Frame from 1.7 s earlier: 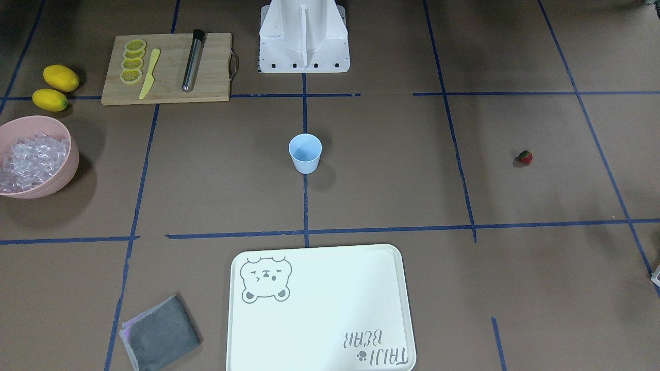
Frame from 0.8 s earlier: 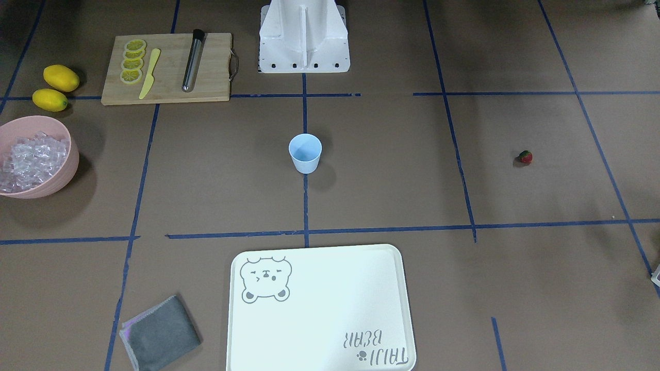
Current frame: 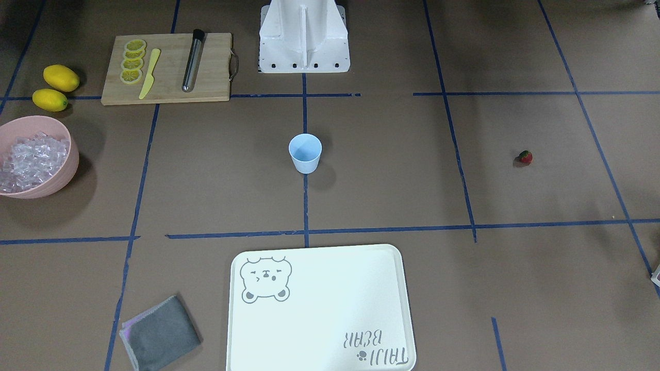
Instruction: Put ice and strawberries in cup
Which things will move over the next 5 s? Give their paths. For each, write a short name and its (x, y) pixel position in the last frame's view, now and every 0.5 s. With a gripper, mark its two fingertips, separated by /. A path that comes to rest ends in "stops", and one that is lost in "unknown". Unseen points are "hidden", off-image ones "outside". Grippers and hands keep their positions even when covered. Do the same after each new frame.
robot's right gripper: outside outside outside outside outside (3, 145)/outside (11, 154)/outside (27, 160)/outside (34, 161)/outside (39, 162)/(7, 170) (35, 165)/(16, 170)

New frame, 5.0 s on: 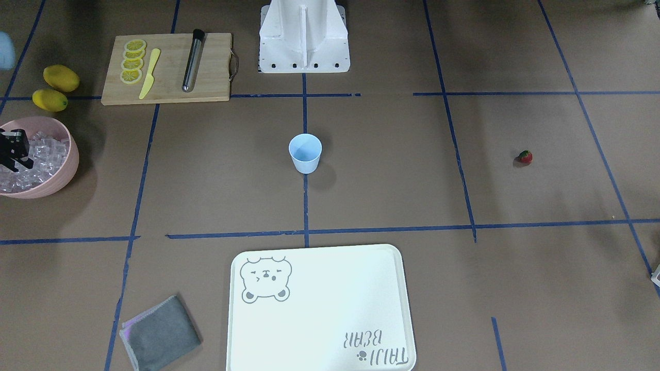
clear ice cube: (23, 169) (28, 168) (33, 168) (61, 162) (172, 138) (240, 129) (274, 132) (306, 135) hidden hidden hidden
robot's right gripper: (35, 165)/(16, 170) (8, 168)/outside outside (70, 166)/(58, 171) (182, 144)/(170, 148) (279, 125)/(267, 128) (313, 130)/(302, 132) (312, 138)/(301, 139) (312, 143)/(301, 144) (315, 142)/(298, 143) (321, 136)/(283, 141)

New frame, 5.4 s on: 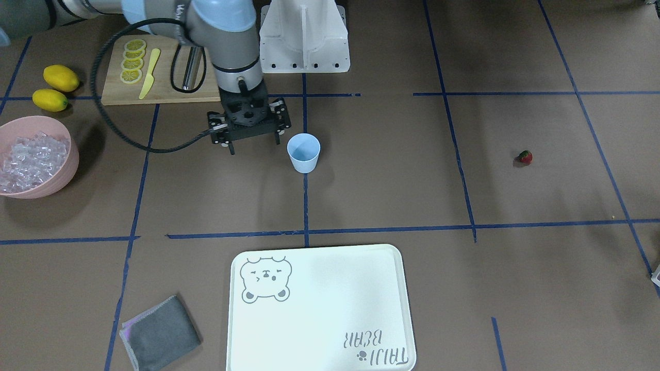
robot's right gripper: (278, 142)/(237, 152) (177, 154)/(132, 172) (86, 151)/(41, 172) (40, 140)/outside (22, 137)/outside (25, 147)/outside (33, 150)/outside (36, 144)/(4, 156) stops

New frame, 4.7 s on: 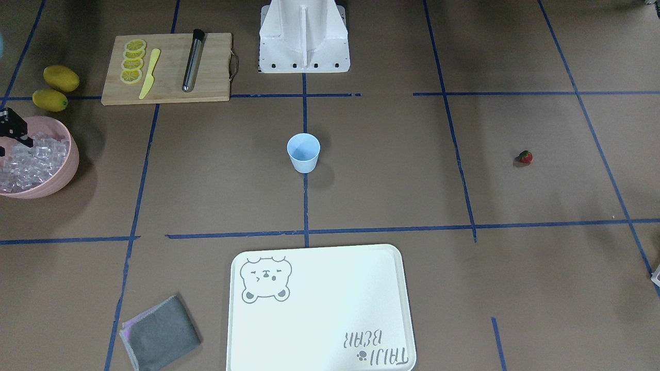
clear ice cube: (20, 150) (20, 150) (20, 150) (16, 147) (8, 141) (70, 141) (147, 142) (213, 143) (255, 141) (297, 138) (306, 145)
robot's right gripper: (32, 145)/(6, 153) (34, 145)/(10, 154) (33, 146)/(14, 153) (28, 146)/(18, 149) (16, 139)/(5, 144) (42, 145)/(30, 150) (138, 149)/(127, 153) (236, 133)/(225, 136) (294, 131)/(284, 132) (309, 136)/(299, 138) (321, 135)/(291, 139)

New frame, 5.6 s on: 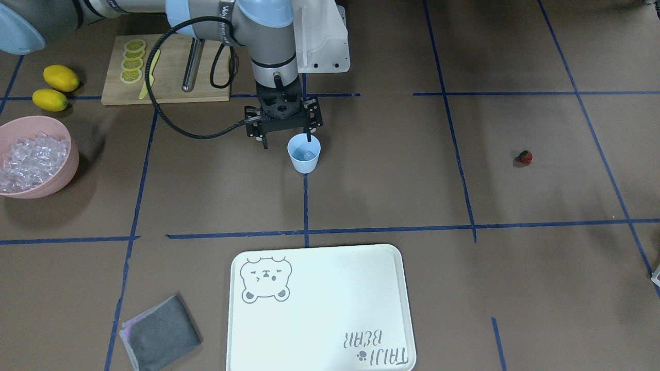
robot's right gripper: (307, 140)/(268, 146) (236, 138)/(195, 149) (157, 141)/(112, 154) (87, 137)/(41, 151) (53, 134)/(8, 149) (52, 150)/(9, 165) (59, 150)/(19, 163) (58, 149)/(23, 161) (59, 150)/(31, 159) (53, 153)/(40, 157) (46, 155)/(34, 158)

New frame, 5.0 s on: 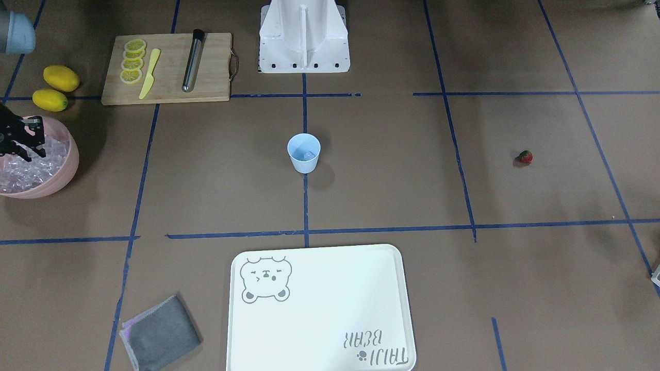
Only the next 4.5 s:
clear ice cube: (35, 157) (29, 160) (99, 150) (177, 137) (244, 129) (292, 126) (296, 134) (301, 143) (302, 152) (302, 157)
robot's right gripper: (45, 155)/(34, 158) (39, 160)/(26, 165) (86, 166)/(74, 171) (185, 147)/(173, 152) (262, 130)/(251, 133) (298, 130)/(288, 132) (304, 139)/(294, 140) (306, 141)/(296, 143) (318, 134)/(285, 141) (279, 145)/(236, 156)

